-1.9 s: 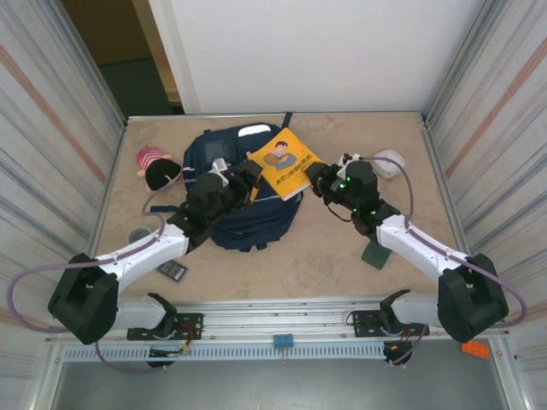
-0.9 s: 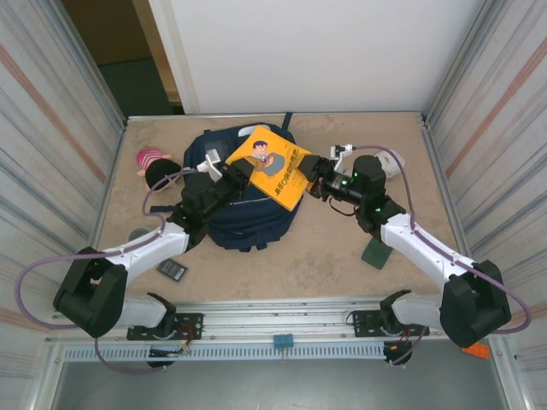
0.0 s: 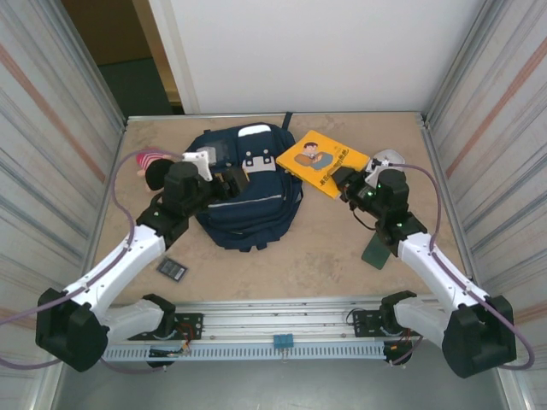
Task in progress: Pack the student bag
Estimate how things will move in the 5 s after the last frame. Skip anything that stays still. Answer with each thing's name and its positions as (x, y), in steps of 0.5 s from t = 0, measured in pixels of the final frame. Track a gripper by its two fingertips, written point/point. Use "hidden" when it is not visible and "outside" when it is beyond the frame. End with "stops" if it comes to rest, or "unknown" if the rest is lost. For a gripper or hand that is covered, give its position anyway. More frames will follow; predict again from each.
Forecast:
yellow picture book: (323, 163) (316, 178) (320, 184) (322, 188) (326, 190) (330, 193) (332, 196) (332, 198) (339, 195) (350, 194) (334, 197)
navy blue backpack: (244, 185) (244, 185) (244, 184) (244, 184) (244, 184) (244, 184) (244, 185) (245, 187) (247, 187) (253, 187) (258, 189)
robot's left gripper: (227, 174)/(245, 171) (243, 197)/(253, 219) (249, 192)/(257, 216) (257, 186)/(263, 212) (256, 185)/(261, 204) (248, 184)/(255, 211) (249, 186)/(255, 213) (246, 197)/(251, 225) (247, 202)/(250, 210) (263, 182)/(263, 183) (266, 169)/(267, 169)
robot's right gripper: (329, 172)/(330, 175) (326, 185)/(327, 188) (329, 191)/(330, 194) (331, 195)/(332, 198) (332, 198)/(334, 200) (340, 200)/(341, 203) (340, 205)/(342, 208) (340, 205)/(342, 208) (342, 204)/(343, 207) (361, 200)/(363, 203) (340, 211)/(342, 214)

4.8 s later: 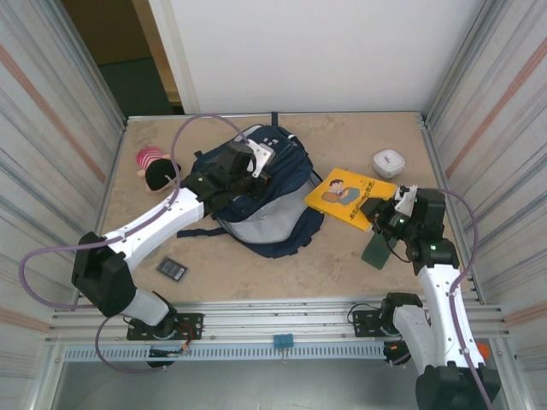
yellow picture book: (350, 197) (309, 197) hidden hidden (266, 182) (266, 182) hidden hidden hidden hidden hidden
navy blue backpack: (256, 189) (259, 189) (262, 190) (264, 190) (264, 190) (264, 191) (264, 191) (265, 190) (265, 184) (265, 176) (264, 172)
robot's left gripper: (266, 174)/(266, 174) (266, 162)/(266, 162) (269, 160)/(270, 161) (273, 160)/(273, 160) (269, 157)/(269, 157) (268, 158)/(268, 158) (268, 189)/(282, 197) (216, 179)/(234, 178) (207, 200)/(224, 194) (205, 201)/(221, 198) (222, 207)/(234, 208)
robot's right gripper: (358, 205)/(359, 208) (314, 211)/(316, 214) (284, 191)/(286, 193) (265, 178)/(272, 189) (287, 191)/(299, 209) (308, 200)/(322, 214) (299, 214)/(318, 208) (276, 257)/(284, 232) (285, 243)/(285, 241) (299, 202)/(299, 201) (299, 195)/(300, 194)

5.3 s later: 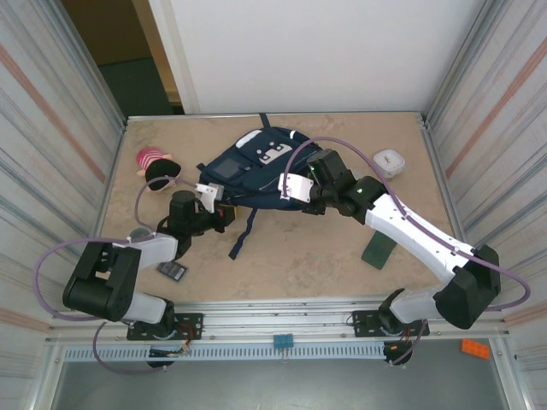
navy blue backpack: (263, 172) (260, 173) (249, 181) (247, 186) (245, 188) (246, 188) (248, 189) stops
robot's left gripper: (236, 207)/(237, 207) (251, 215)/(251, 216) (258, 227)/(259, 227) (255, 239)/(256, 240) (277, 251)/(279, 253) (263, 218)/(274, 239) (253, 226)/(255, 248) (264, 241)/(264, 242) (270, 240)/(271, 241) stops
robot's right gripper: (299, 193)/(299, 191) (291, 199)/(292, 197) (281, 208)/(298, 196) (291, 216)/(306, 225) (287, 223)/(293, 228) (305, 208)/(319, 217) (296, 223)/(310, 227) (290, 240)/(302, 241) (283, 245)/(294, 245) (279, 238)/(284, 238) (301, 233)/(301, 233)

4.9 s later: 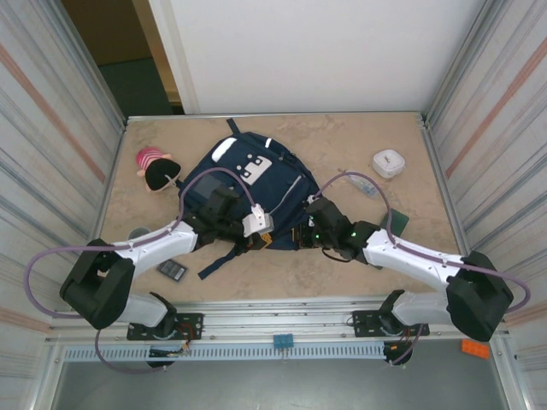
navy blue backpack: (250, 191) (250, 191) (249, 192) (247, 196) (246, 200) (243, 206) (241, 211) (243, 214) (246, 215) stops
robot's left gripper: (271, 239)/(271, 240) (270, 240)/(270, 240) (265, 235)/(265, 236) (252, 227)/(255, 243) (281, 232)/(283, 246) (267, 237)/(267, 238) (269, 236)/(271, 259) (278, 241)/(278, 242) (266, 247)/(266, 248) (261, 229)/(264, 252) (231, 199)/(251, 209)
robot's right gripper: (297, 234)/(297, 234) (292, 233)/(297, 233) (304, 230)/(304, 230) (301, 241)/(301, 241) (292, 245)/(292, 245) (304, 232)/(304, 232) (289, 248)/(289, 248) (301, 235)/(302, 235) (314, 213)/(314, 213) (317, 199)/(329, 203) (297, 224)/(310, 227)

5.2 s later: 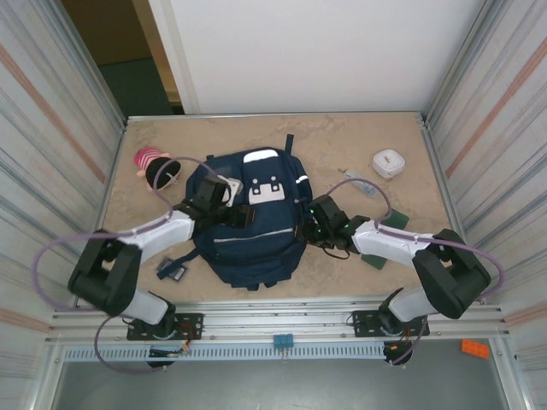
navy blue backpack: (250, 216) (258, 213) (258, 213) (258, 213) (258, 213) (258, 209) (258, 204) (260, 202) (258, 201) (255, 212) (258, 227)
robot's left gripper: (229, 206)/(250, 211) (237, 196)/(260, 201) (250, 185)/(265, 210) (261, 215)/(264, 245) (268, 223)/(266, 254) (268, 228)/(268, 228) (264, 198)/(264, 199) (270, 192)/(270, 193) (270, 190)/(271, 191) (259, 205)/(259, 206) (254, 227)/(254, 228)
robot's right gripper: (300, 235)/(308, 237) (301, 234)/(315, 238) (313, 203)/(326, 204) (311, 209)/(324, 209) (310, 210)/(323, 210) (315, 209)/(328, 210) (294, 221)/(312, 223) (285, 234)/(302, 243) (293, 236)/(300, 240) (295, 233)/(313, 232) (310, 225)/(330, 208)

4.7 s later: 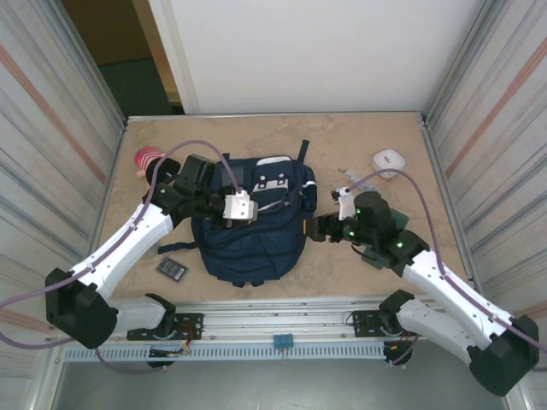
navy blue backpack: (254, 218) (261, 232) (261, 232) (260, 232) (260, 232) (259, 231) (259, 231) (260, 230) stops
robot's left gripper: (255, 213)/(255, 214) (252, 235)/(251, 236) (250, 233)/(249, 234) (250, 231)/(250, 232) (250, 229)/(250, 231) (251, 228)/(250, 229) (251, 227)/(251, 229) (251, 222)/(251, 224) stops
robot's right gripper: (304, 223)/(321, 219) (309, 230)/(324, 211) (310, 234)/(314, 219) (309, 227)/(309, 226) (309, 230)/(312, 221) (309, 231)/(310, 227) (307, 231)/(308, 226) (304, 232)/(304, 231) (314, 227)/(321, 218) (307, 227)/(311, 220) (307, 225)/(308, 219)

